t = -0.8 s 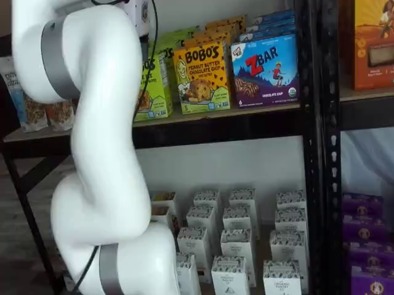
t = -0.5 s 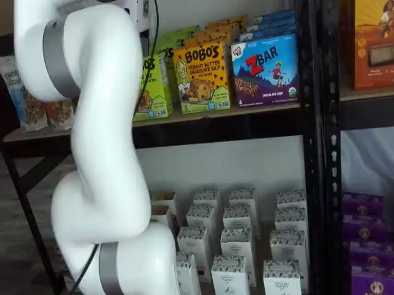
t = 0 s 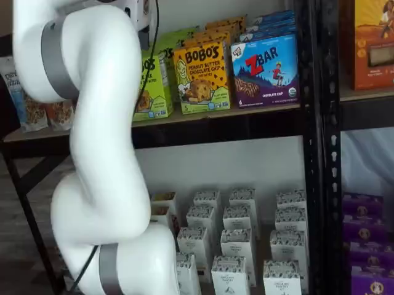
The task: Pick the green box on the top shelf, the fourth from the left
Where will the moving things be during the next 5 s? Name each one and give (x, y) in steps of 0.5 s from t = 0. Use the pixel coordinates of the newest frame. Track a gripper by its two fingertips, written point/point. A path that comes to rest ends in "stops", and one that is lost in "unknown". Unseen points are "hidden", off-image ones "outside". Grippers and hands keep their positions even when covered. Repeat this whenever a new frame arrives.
black two-finger gripper: (144, 50)/(148, 49) (144, 48)/(148, 47) (146, 47)/(149, 46) (148, 48)/(151, 47) (150, 52)/(154, 51) (151, 56)/(155, 54) (150, 63)/(155, 60) (147, 70)/(153, 67) (145, 75)/(151, 72) stops

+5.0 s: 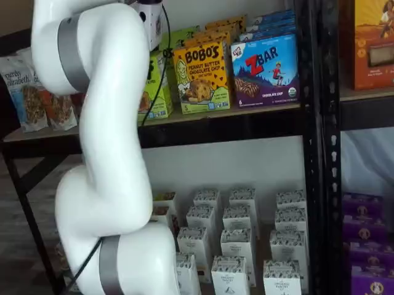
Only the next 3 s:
green Bobo's oat bites box: (148, 87) (148, 87) (147, 87) (146, 87) (144, 87) (142, 87) (140, 93)

